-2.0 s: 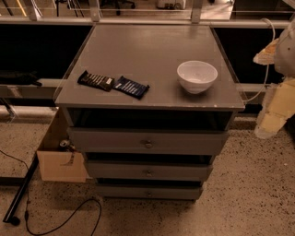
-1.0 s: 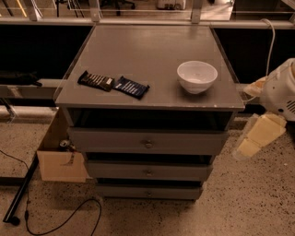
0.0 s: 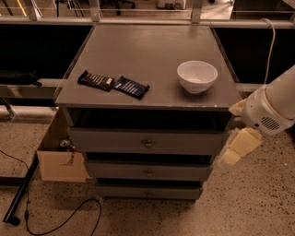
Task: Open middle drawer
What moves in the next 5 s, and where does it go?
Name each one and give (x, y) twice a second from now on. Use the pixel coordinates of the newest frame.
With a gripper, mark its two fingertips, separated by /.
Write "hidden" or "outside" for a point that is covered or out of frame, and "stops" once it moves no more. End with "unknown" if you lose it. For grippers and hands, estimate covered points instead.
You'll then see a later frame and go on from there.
robot gripper: (229, 110)/(220, 165) (233, 118)/(218, 173) (229, 130)/(209, 183) (227, 134)/(206, 185) (220, 154)/(199, 200) (212, 173)/(192, 212) (204, 177)/(185, 213) (201, 177)/(183, 213) (197, 176)/(179, 211) (194, 173)/(177, 207) (193, 168)/(176, 202)

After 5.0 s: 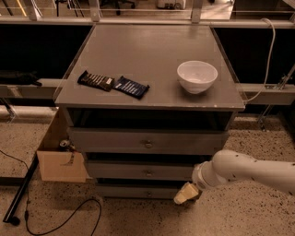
robot gripper: (193, 168)/(176, 202) (191, 167)/(175, 201) (188, 164)/(172, 198) (184, 161)/(168, 194) (183, 160)/(167, 192) (180, 158)/(165, 188) (180, 158)/(165, 187) (180, 158)/(165, 186) (182, 158)/(167, 186) (180, 159)/(168, 183) (178, 164)/(172, 177)

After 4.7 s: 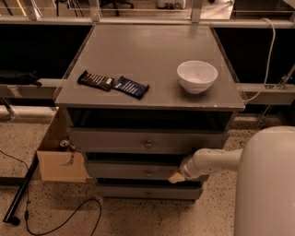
gray wooden drawer with knob: (149, 168) (149, 169) (149, 169) (149, 170) (148, 171) (148, 171) (148, 171) (148, 173) stops
robot gripper: (179, 161)/(170, 181) (177, 166)/(173, 175) (177, 167)/(174, 173) (177, 168)/(174, 174) (178, 169)/(175, 176) (179, 169)/(175, 176) (179, 169)/(175, 177) (181, 166)/(172, 183) (179, 170)/(174, 180) stops

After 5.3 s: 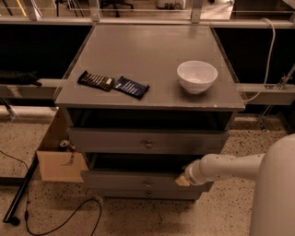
gray wooden drawer with knob: (148, 175) (148, 175) (148, 175) (148, 176) (148, 178) (148, 180) (148, 180) (148, 180) (148, 181) stops
robot gripper: (182, 169)/(176, 181) (182, 169)/(176, 181) (182, 170)/(176, 181) (183, 172)/(177, 183) (185, 176)/(178, 189) (186, 179)/(178, 192) (186, 179)/(178, 192) (186, 179)/(179, 193) (187, 181)/(179, 195) (187, 182)/(180, 196) (189, 185)/(181, 200)

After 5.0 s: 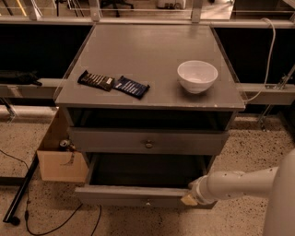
robot gripper: (189, 185)/(181, 200) (189, 185)/(181, 200) (190, 185)/(181, 201) (191, 185)/(180, 203) (190, 185)/(181, 201) (192, 189)/(184, 204) (193, 192)/(186, 207) (193, 192)/(186, 207) (193, 192)/(185, 207) (195, 193)/(184, 213) (200, 191)/(183, 221)

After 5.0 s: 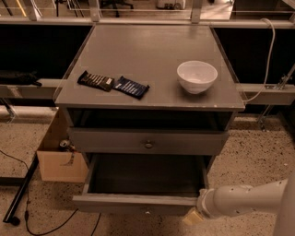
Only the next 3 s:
robot gripper: (200, 191)/(183, 221) (200, 196)/(190, 215) (201, 199)/(193, 215) (202, 200)/(194, 217) (201, 201)/(195, 216) (201, 201)/(194, 218) (201, 201)/(191, 222)

